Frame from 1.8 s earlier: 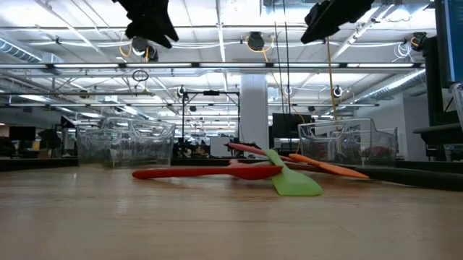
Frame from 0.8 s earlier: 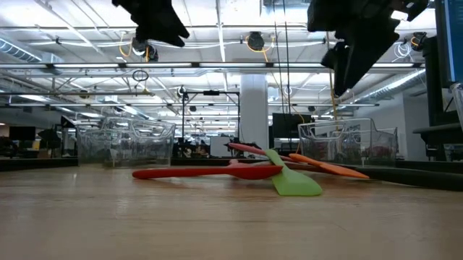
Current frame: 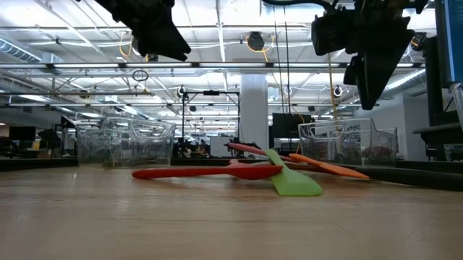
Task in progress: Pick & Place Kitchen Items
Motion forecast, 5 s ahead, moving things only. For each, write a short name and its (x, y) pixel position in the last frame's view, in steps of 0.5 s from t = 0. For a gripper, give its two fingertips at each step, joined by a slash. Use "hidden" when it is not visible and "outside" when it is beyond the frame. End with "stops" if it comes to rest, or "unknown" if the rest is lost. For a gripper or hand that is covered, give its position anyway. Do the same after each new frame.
black knife: (414, 178) (414, 178) (414, 178) (414, 178) (414, 178) (414, 178) (414, 178) (414, 179) (413, 179) (411, 178) (408, 148)
robot's left gripper: (187, 59)/(191, 52) (187, 72)/(189, 64) (189, 72)/(187, 62) (187, 60)/(182, 49) (161, 48)/(152, 34) (133, 63)/(120, 52) (127, 68)/(113, 56) stops
robot's right gripper: (374, 98)/(369, 108) (375, 97)/(373, 108) (378, 97)/(378, 108) (383, 115)/(386, 123) (386, 138)/(392, 143) (382, 154)/(391, 158) (391, 156)/(400, 158) (379, 157)/(389, 159) (391, 192)/(401, 191) (391, 194)/(400, 193) (399, 163)/(408, 163)

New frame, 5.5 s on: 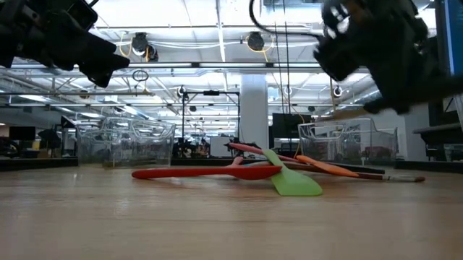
black knife: (405, 98) (275, 12) hidden hidden hidden hidden (211, 6) (218, 26) (219, 34) (213, 37) (208, 38)
robot's left gripper: (129, 62)/(116, 48) (132, 47)/(119, 30) (138, 29)/(128, 6) (144, 34)/(140, 13) (144, 36)/(141, 15) (145, 31)/(141, 11) (166, 15)/outside (198, 37)/(202, 27) (205, 55)/(211, 49) (205, 58)/(211, 50) (206, 67)/(213, 59)
robot's right gripper: (392, 99)/(401, 107) outside/(255, 2) outside outside outside outside outside/(210, 0) (215, 32)/(218, 38) (216, 35)/(219, 41) (205, 41)/(209, 47) (203, 33)/(207, 39)

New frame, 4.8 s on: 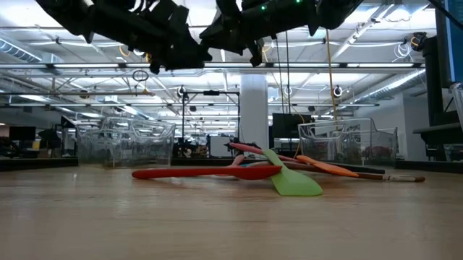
black knife: (208, 38) (208, 39) (204, 45) (195, 58) (169, 68) (135, 83) (127, 101) (119, 109) (116, 112) (124, 126) (120, 134)
robot's left gripper: (206, 66)/(212, 59) (207, 67)/(213, 59) (211, 63)/(214, 59) (202, 79)/(204, 77) (177, 80)/(179, 79) (143, 102)/(146, 101) (138, 111)/(141, 109) (125, 120)/(129, 118) (121, 123)/(125, 122) (129, 136)/(133, 134) (124, 146)/(128, 145)
robot's right gripper: (203, 34)/(207, 40) (203, 35)/(207, 41) (202, 35)/(207, 42) (200, 48)/(209, 62) (204, 59)/(214, 73) (204, 62)/(214, 73) (206, 67)/(213, 78) (214, 79)/(218, 86) stops

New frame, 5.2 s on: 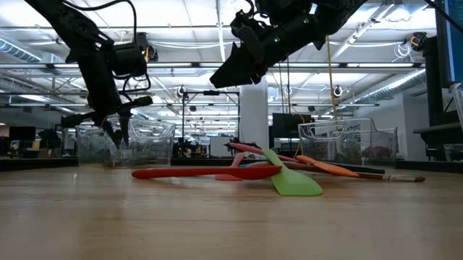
black knife: (119, 137) (119, 149) (120, 161) stops
robot's left gripper: (123, 148)/(127, 147) (120, 149)/(130, 146) (137, 138)/(148, 132) (148, 95)/(155, 87) (152, 60)/(152, 59) (151, 31)/(151, 31) (137, 36)/(136, 35) (143, 77)/(142, 76) (176, 99)/(175, 99) (199, 121)/(198, 120) (215, 130)/(211, 125)
robot's right gripper: (214, 78)/(217, 83) (214, 78)/(217, 83) (214, 78)/(217, 83) (225, 96)/(228, 99) (235, 103)/(236, 107) (222, 78)/(224, 87) (219, 64)/(221, 76) (219, 65)/(222, 77) (231, 56)/(233, 68) (290, 37)/(287, 52) (330, 59)/(325, 72)

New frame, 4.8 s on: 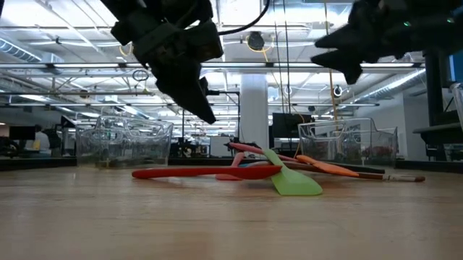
robot's left gripper: (213, 123)/(211, 121) (208, 146)/(201, 140) (204, 164)/(194, 164) (210, 179)/(199, 182) (200, 191)/(197, 192) (198, 140)/(197, 140) outside outside outside outside outside
robot's right gripper: (316, 44)/(312, 59) (346, 73)/(341, 86) (343, 72)/(339, 84) (343, 71)/(339, 84) (341, 74)/(338, 86) (340, 73)/(338, 86) (336, 72)/(336, 85) (337, 73)/(336, 84) (337, 73)/(335, 82) (335, 67)/(333, 77) (335, 67)/(333, 78)

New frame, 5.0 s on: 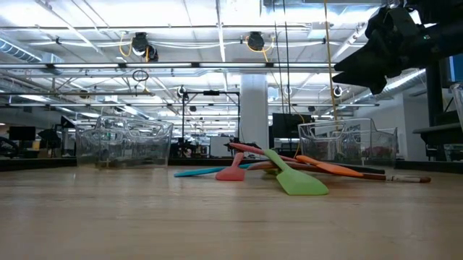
red silicone spoon: hidden hidden hidden (237, 21) (266, 12) (274, 16) (274, 17) (279, 13) (280, 16) (280, 23) (281, 26)
robot's left gripper: outside outside (223, 17)/(224, 16) (240, 23)/(241, 21) (273, 14)/(274, 13) (275, 20)/(277, 18) (276, 19)/(277, 18) (282, 16)/(283, 15) (283, 15)/(285, 14) (283, 18)/(285, 15) (272, 28)/(283, 17)
robot's right gripper: (335, 67)/(333, 78) (335, 67)/(333, 78) (332, 55)/(330, 67) (321, 26)/(318, 41) (306, 32)/(307, 45) (287, 24)/(289, 42) (267, 23)/(272, 43) (267, 21)/(270, 42) (268, 27)/(269, 36) (269, 34)/(269, 38) (275, 39)/(275, 41)

